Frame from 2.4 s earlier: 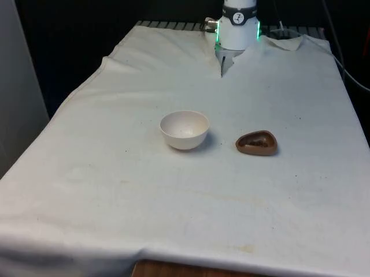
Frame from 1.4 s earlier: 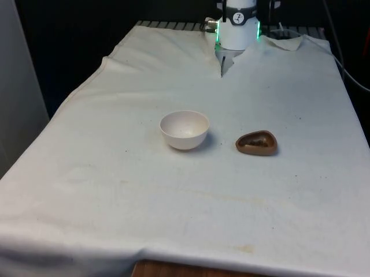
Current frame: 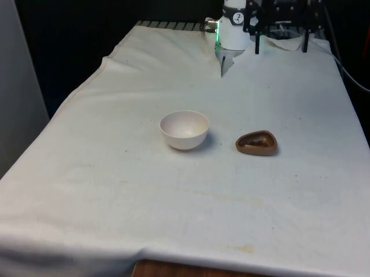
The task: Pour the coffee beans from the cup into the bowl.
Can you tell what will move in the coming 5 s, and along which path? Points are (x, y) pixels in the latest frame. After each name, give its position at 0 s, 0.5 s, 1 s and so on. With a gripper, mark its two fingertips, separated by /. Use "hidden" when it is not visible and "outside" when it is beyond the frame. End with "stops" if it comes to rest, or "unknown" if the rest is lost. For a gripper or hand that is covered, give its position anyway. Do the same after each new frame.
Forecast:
black robot gripper: (257, 53)/(305, 51) (265, 63)/(312, 65) (261, 74)/(306, 78) (260, 85)/(303, 91) (262, 100)/(304, 105) (261, 113)/(304, 117) (262, 121)/(304, 125) (262, 131)/(304, 134) (261, 134)/(302, 136) (259, 137)/(299, 140) (257, 138)/(296, 141)

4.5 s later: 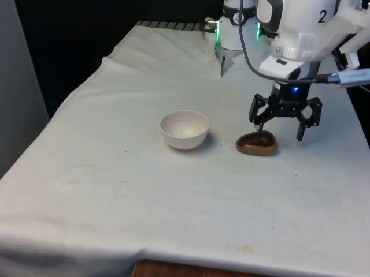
brown wooden cup: (257, 143) (257, 143) (257, 143) (257, 143) (257, 143) (257, 143) (257, 143) (258, 143) (258, 142) (258, 139) (258, 135)
coffee beans: (257, 144) (257, 144) (257, 144) (257, 144) (257, 144) (257, 144) (257, 144) (257, 143) (258, 142) (258, 139) (258, 136)
black robot gripper: (259, 137)/(299, 140) (257, 138)/(296, 141) (257, 139)/(295, 142) (258, 140)/(296, 142) (260, 140)/(294, 143) (263, 141)/(291, 144) (265, 142)/(288, 146) (268, 143)/(284, 146) (271, 144)/(280, 146) (272, 141)/(279, 143) (272, 138)/(280, 140)

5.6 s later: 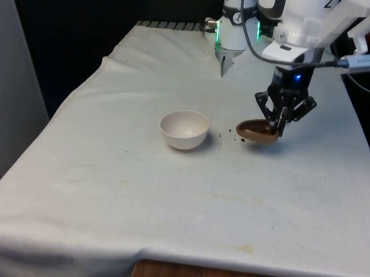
brown wooden cup: (258, 131) (258, 121) (256, 113) (248, 106) (233, 103) (222, 101) (215, 100) (208, 99) (202, 98) (196, 97) (191, 96)
coffee beans: (258, 132) (258, 123) hidden hidden hidden hidden hidden hidden hidden hidden hidden
black robot gripper: (273, 134)/(280, 136) (273, 124)/(280, 126) (270, 116)/(278, 119) (263, 108)/(271, 112) (249, 106)/(256, 109) (238, 103)/(246, 106) (231, 101)/(239, 104) (223, 99)/(231, 102) (217, 97)/(225, 100) (211, 95)/(218, 97) (206, 94)/(213, 96)

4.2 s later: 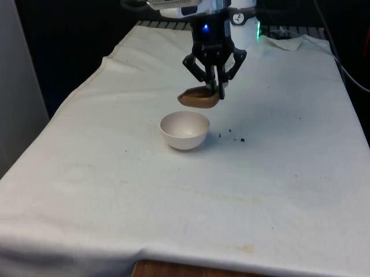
brown wooden cup: (199, 98) (193, 96) (192, 97) (194, 99) (192, 100) (188, 98) (186, 100) (185, 101) (187, 101) (191, 100) (195, 99)
black robot gripper: (214, 96)/(222, 99) (208, 94)/(215, 97) (206, 95)/(214, 96) (208, 96)/(215, 97) (205, 96)/(212, 95) (200, 93)/(207, 91) (198, 93)/(205, 91) (196, 93)/(202, 89) (197, 92)/(203, 87) (201, 90)/(207, 86) (204, 88)/(209, 83)

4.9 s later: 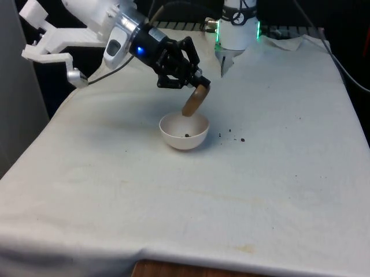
brown wooden cup: (195, 100) (194, 96) (192, 92) (191, 84) (188, 78) (183, 71) (180, 64) (182, 62) (182, 62) (183, 63) (190, 66)
coffee beans: (187, 136) (185, 131) (182, 126) (184, 134) stops
black robot gripper: (204, 89)/(209, 84) (202, 83)/(207, 78) (199, 78)/(204, 72) (196, 69)/(199, 63) (190, 62)/(194, 57) (185, 54)/(188, 48) (181, 48)/(183, 42) (182, 46)/(184, 39) (182, 46)/(185, 39) (183, 46)/(186, 40) (191, 49)/(193, 43)

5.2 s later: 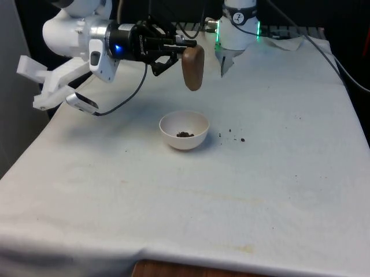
brown wooden cup: (193, 68) (200, 71) (206, 73) (211, 74) (215, 74) (217, 75) (220, 77) (223, 79) (226, 80) (228, 77) (231, 75)
black robot gripper: (194, 51)/(197, 44) (201, 54)/(204, 47) (209, 57)/(212, 50) (214, 57)/(219, 50) (219, 57)/(224, 51) (222, 59)/(227, 53) (226, 62)/(231, 56) (230, 64)/(235, 58) (233, 65)/(239, 59) (236, 63)/(242, 57) (239, 62)/(245, 56)

